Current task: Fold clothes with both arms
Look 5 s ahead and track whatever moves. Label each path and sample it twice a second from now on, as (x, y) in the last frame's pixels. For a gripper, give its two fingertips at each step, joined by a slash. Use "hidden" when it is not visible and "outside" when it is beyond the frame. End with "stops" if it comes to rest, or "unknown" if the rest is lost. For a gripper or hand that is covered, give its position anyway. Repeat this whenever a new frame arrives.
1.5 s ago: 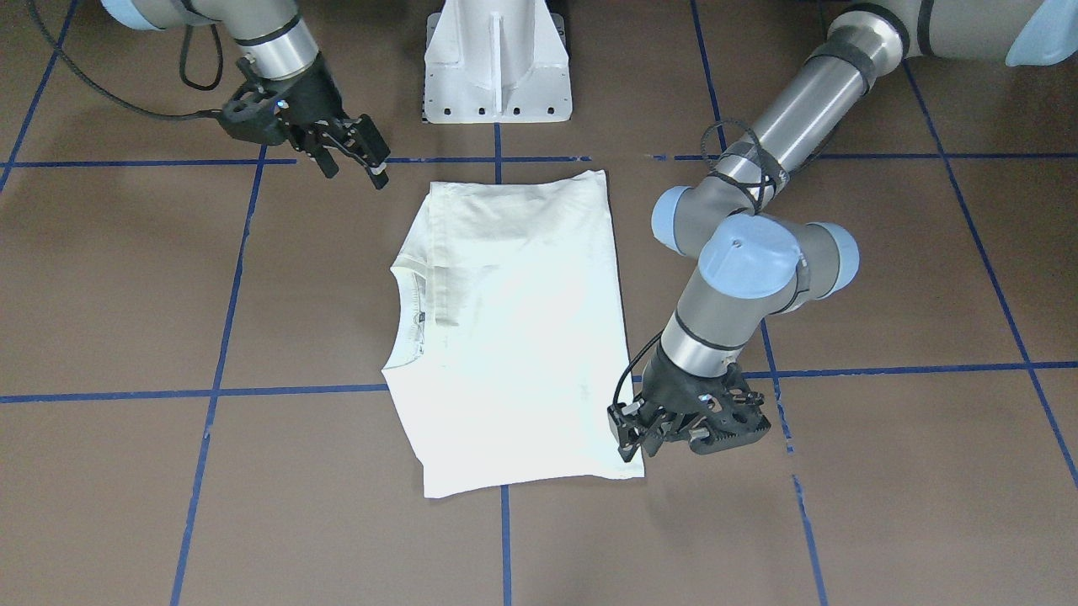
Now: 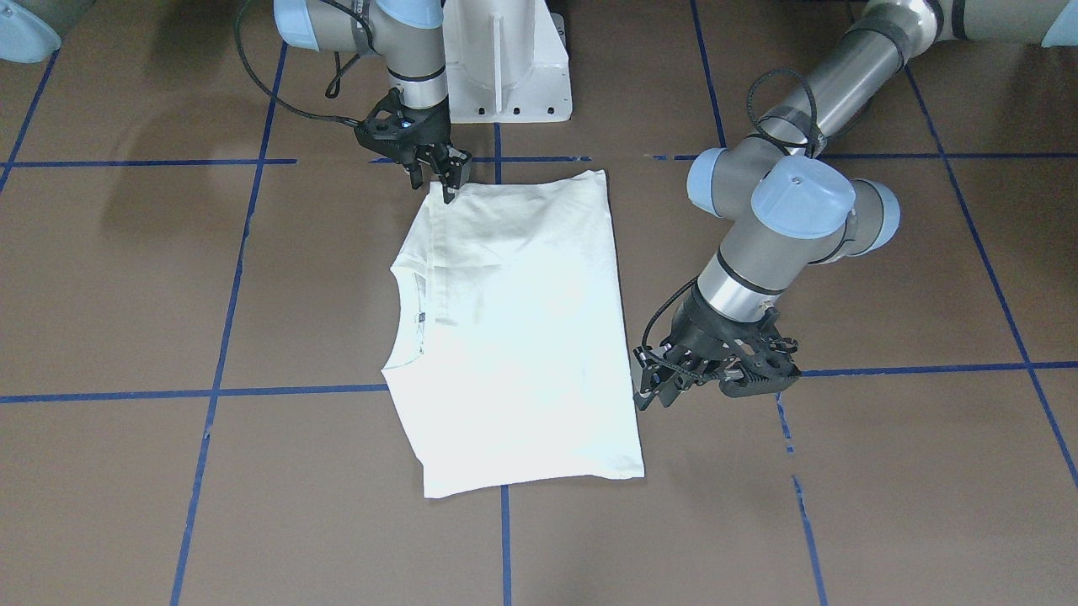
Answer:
white T-shirt: (515, 332) (515, 332) (515, 332) (513, 328) (509, 320) (509, 318) (507, 314) (503, 305) (499, 295) stops
robot's left gripper: (660, 407)/(637, 410) (665, 406)/(642, 409) (667, 404)/(643, 407) (665, 383)/(641, 386) (620, 239)/(597, 241) (599, 184)/(577, 189) (598, 176)/(577, 181) (588, 177)/(587, 178) (587, 155)/(587, 155) (568, 95)/(568, 95) (571, 145)/(570, 145)
robot's right gripper: (449, 203)/(419, 190) (445, 205)/(420, 194) (435, 195)/(435, 195) (429, 185)/(429, 185) (423, 176)/(422, 176) (422, 174)/(422, 174) (422, 174)/(422, 174) (422, 174)/(422, 174) (415, 157)/(414, 156) (404, 120)/(403, 120) (395, 160)/(394, 159)

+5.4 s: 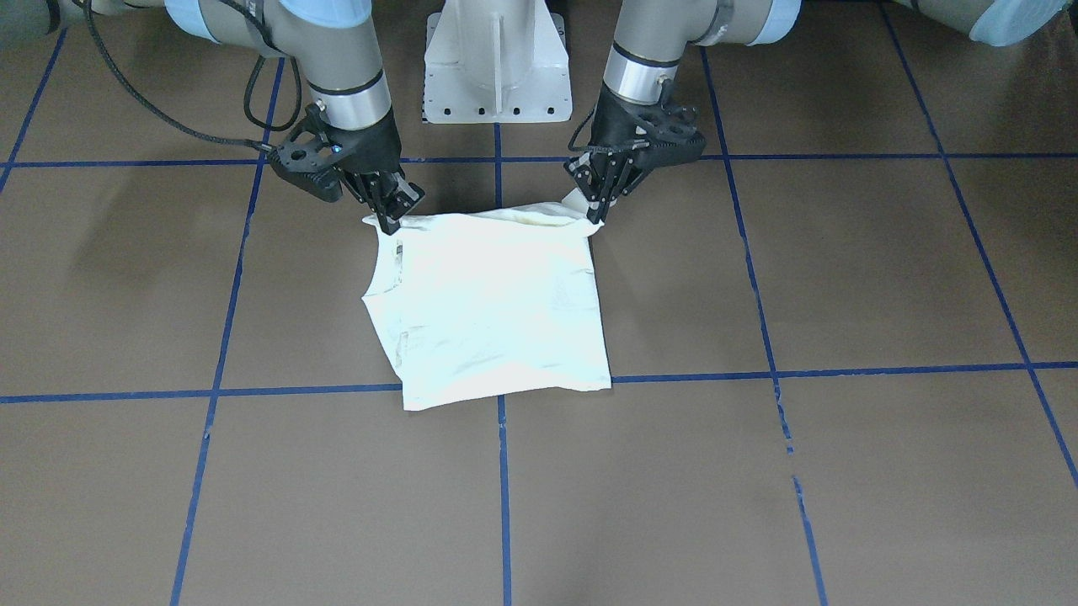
white T-shirt: (492, 300) (494, 308) (496, 316) stops
robot's left gripper: (594, 225)/(593, 225) (601, 301)/(600, 302) (603, 333)/(602, 334) (600, 363)/(598, 363) (618, 355)/(601, 356) (620, 328)/(619, 328) (588, 299)/(588, 299) (574, 255)/(574, 255) (576, 198)/(576, 198) (555, 214)/(555, 213) (542, 245)/(542, 245)
robot's right gripper: (393, 232)/(392, 231) (404, 291)/(403, 291) (395, 319)/(394, 319) (402, 342)/(401, 342) (402, 344)/(402, 344) (404, 343)/(403, 343) (404, 343)/(403, 343) (404, 343)/(403, 343) (402, 344)/(401, 344) (404, 350)/(393, 344) (414, 353)/(366, 330)

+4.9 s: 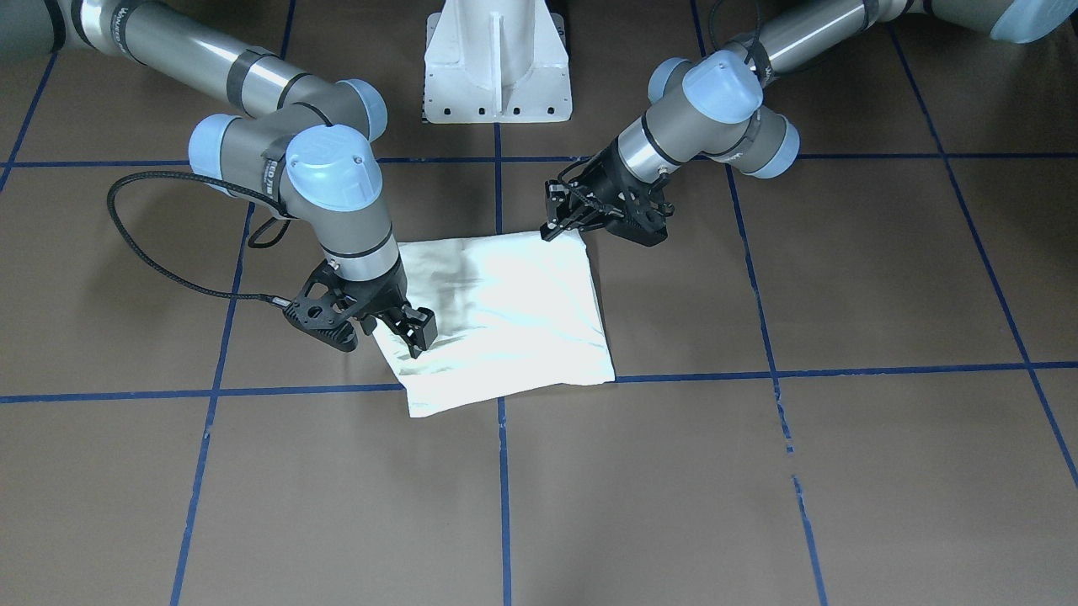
robot's left gripper: (542, 239)/(542, 239) (554, 257)/(554, 257) (579, 261)/(578, 261) (592, 257)/(592, 257) (617, 250)/(617, 250) (684, 238)/(684, 238) (878, 247)/(878, 247) outside outside/(1071, 210) outside/(1060, 207) outside
robot's right gripper: (416, 355)/(374, 334) (406, 350)/(353, 325) (405, 342)/(351, 318) (401, 341)/(347, 317) (398, 341)/(345, 317) (318, 329)/(261, 309) (97, 312)/(30, 302) outside outside stops

